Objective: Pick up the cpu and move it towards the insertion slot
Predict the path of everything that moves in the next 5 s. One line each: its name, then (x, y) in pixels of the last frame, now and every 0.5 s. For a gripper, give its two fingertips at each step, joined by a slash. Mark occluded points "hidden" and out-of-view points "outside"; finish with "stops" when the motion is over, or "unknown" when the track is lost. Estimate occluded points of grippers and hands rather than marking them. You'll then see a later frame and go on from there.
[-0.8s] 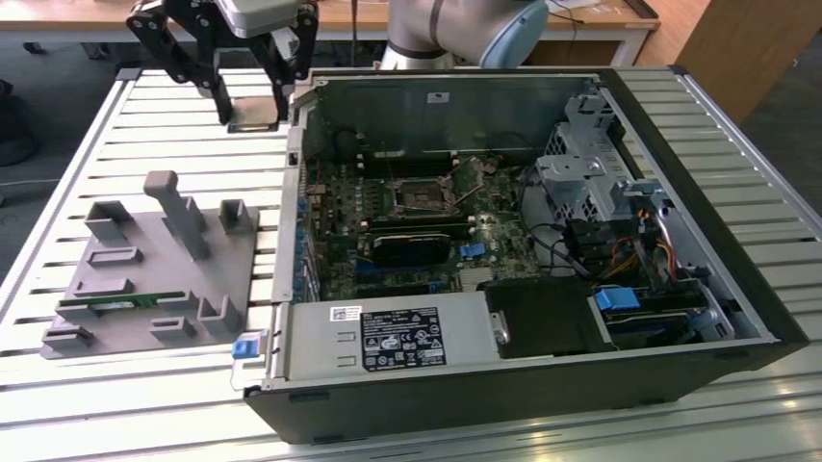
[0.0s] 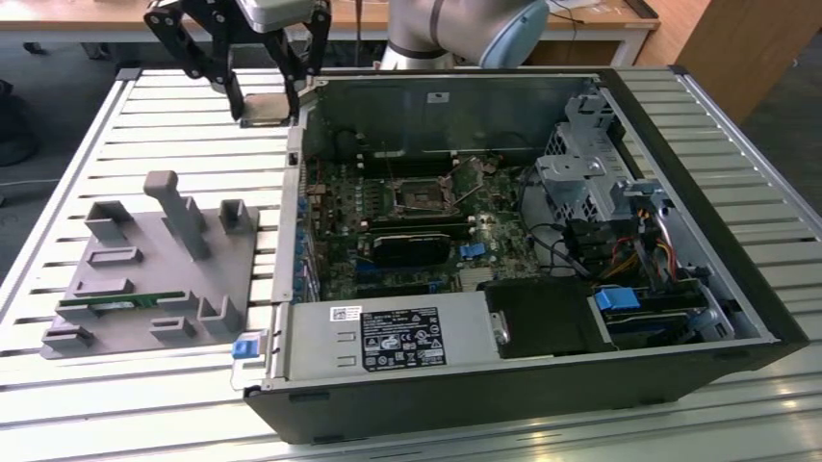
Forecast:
silver CPU chip: (265, 110) (274, 108) (285, 106) (297, 104) (310, 103) (322, 102) (335, 102) (347, 102) (356, 102) (363, 101) (367, 100)
gripper: (293, 108)/(244, 110) (302, 106)/(254, 108) (311, 105)/(264, 106) (324, 104)/(277, 105) (337, 103)/(290, 104) (348, 103)/(302, 104) (361, 102)/(315, 103) (373, 102)/(328, 103) (381, 102)/(336, 103) (386, 102)/(341, 103) (389, 100)/(344, 101)

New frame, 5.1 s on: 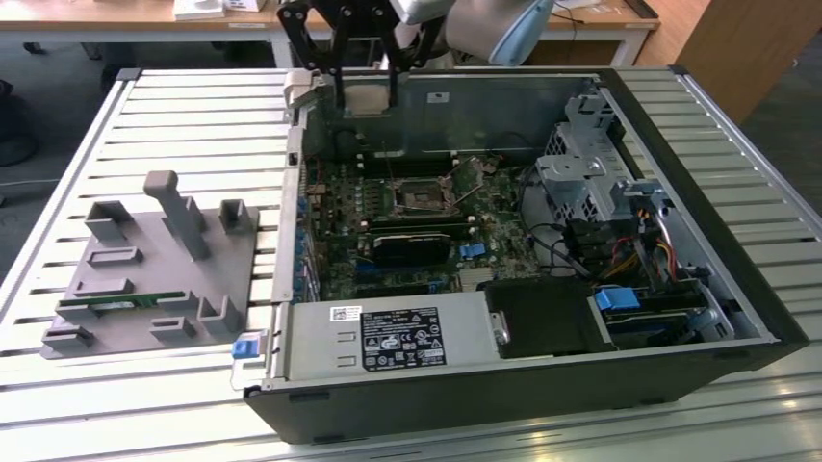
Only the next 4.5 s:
silver CPU chip: (367, 100) (371, 97) (376, 94) (386, 91) (395, 88) (403, 85) (411, 84) (420, 83) (426, 84) (430, 85)
gripper: (389, 100)/(345, 101) (392, 97)/(348, 98) (399, 93)/(355, 94) (407, 90)/(364, 91) (416, 88)/(374, 89) (423, 86)/(382, 87) (431, 85)/(390, 86) (441, 84)/(401, 85) (448, 85)/(408, 86) (450, 85)/(410, 86)

